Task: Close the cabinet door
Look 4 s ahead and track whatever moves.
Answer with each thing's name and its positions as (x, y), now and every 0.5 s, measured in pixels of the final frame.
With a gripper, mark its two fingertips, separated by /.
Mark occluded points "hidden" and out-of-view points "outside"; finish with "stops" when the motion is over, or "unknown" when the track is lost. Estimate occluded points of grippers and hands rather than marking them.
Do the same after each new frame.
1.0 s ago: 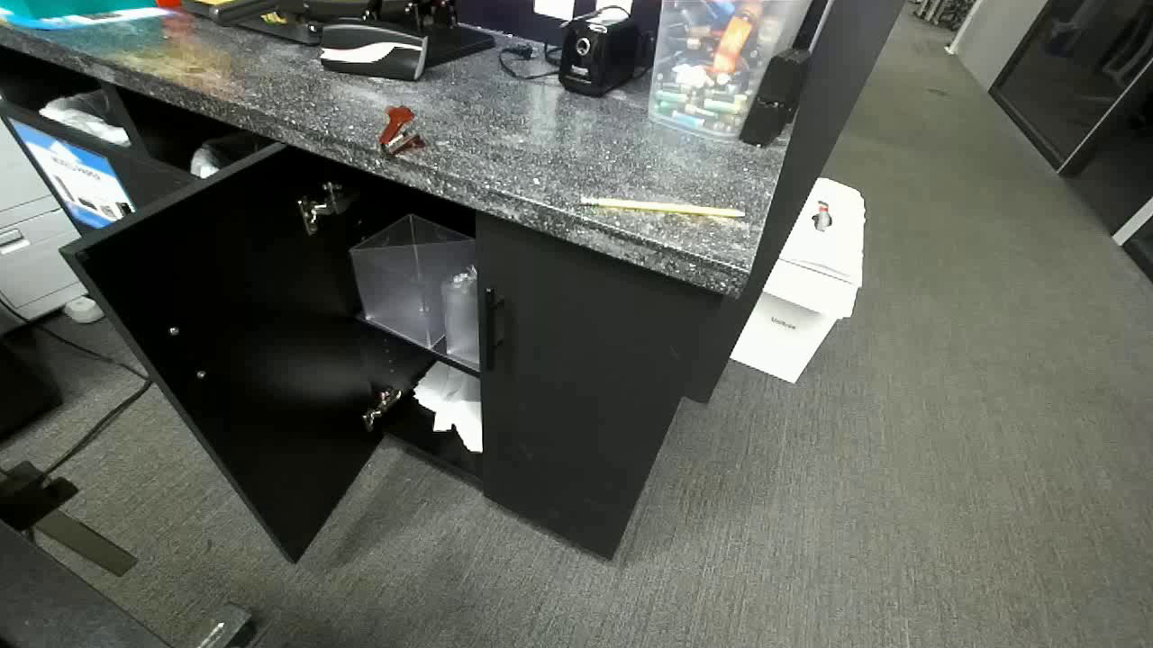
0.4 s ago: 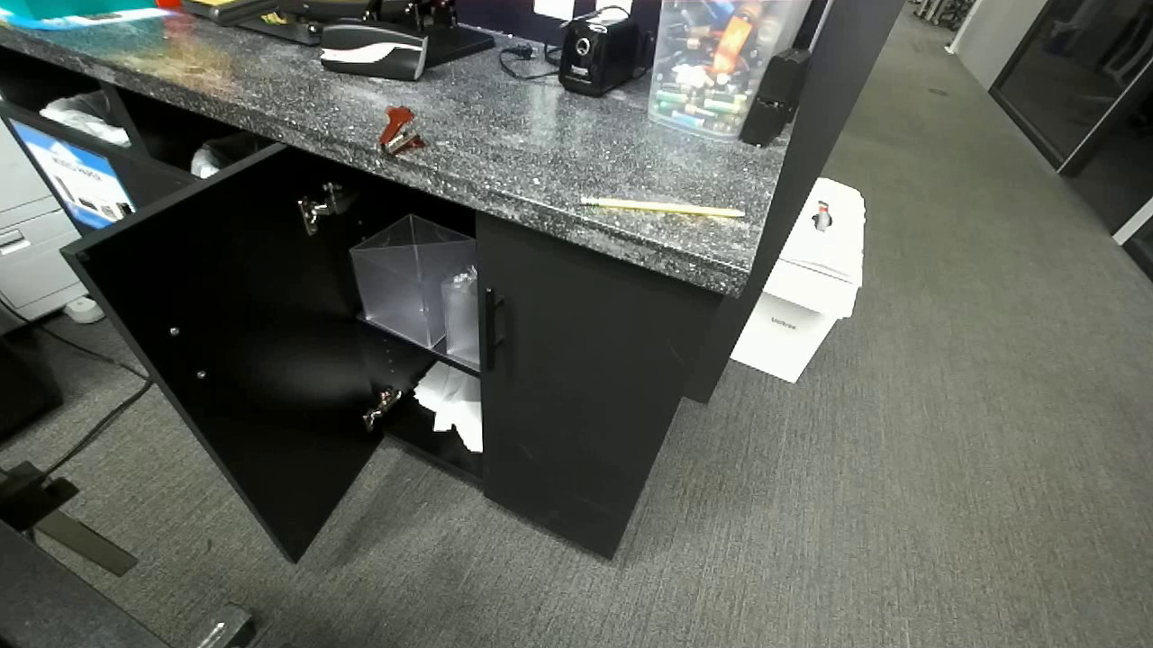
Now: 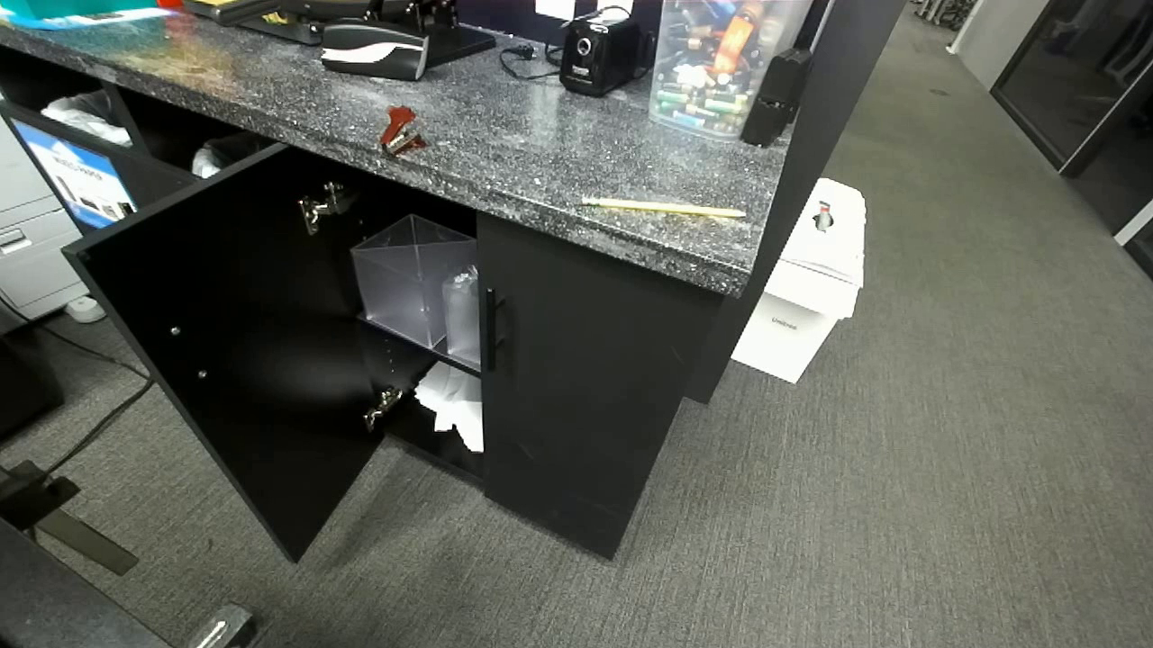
black cabinet door: (250, 329) (250, 329) (250, 329) (249, 329) (249, 329) (259, 332) (330, 342) (367, 335) (393, 325)
gripper: outside outside (70, 115)/outside (135, 198)/(49, 172) (127, 264)/(48, 238) (162, 298)/(95, 279) (285, 296)/(234, 284) (376, 264)/(332, 255) (415, 223)/(372, 216)

